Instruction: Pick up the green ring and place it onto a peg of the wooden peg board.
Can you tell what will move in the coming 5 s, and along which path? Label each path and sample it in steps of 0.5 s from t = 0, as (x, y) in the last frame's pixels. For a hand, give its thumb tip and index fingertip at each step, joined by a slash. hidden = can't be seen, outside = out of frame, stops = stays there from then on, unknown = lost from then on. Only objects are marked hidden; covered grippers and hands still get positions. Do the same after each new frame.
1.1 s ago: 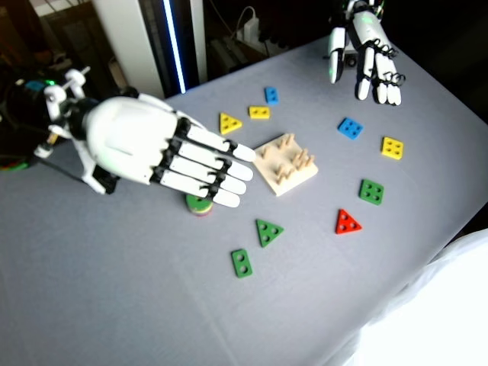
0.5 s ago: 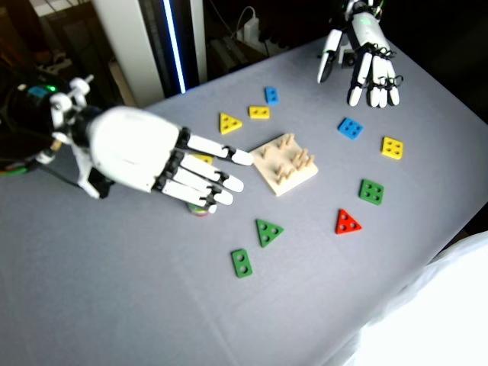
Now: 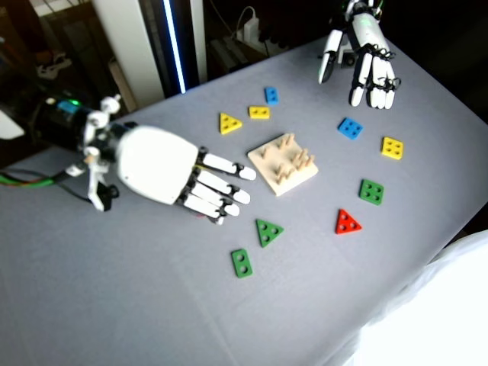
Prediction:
green-topped ring stack: (199, 203) hidden hidden hidden hidden hidden hidden hidden hidden hidden (265, 153)
left robot hand: (186, 180)/(255, 175) (188, 191)/(230, 194) (190, 193)/(220, 199) (192, 189)/(220, 195) (228, 154)/(255, 157) (249, 134)/(275, 138) (253, 133)/(278, 136) (254, 137)/(280, 140) (255, 142)/(281, 144) (255, 141)/(291, 141) (255, 139)/(303, 136)

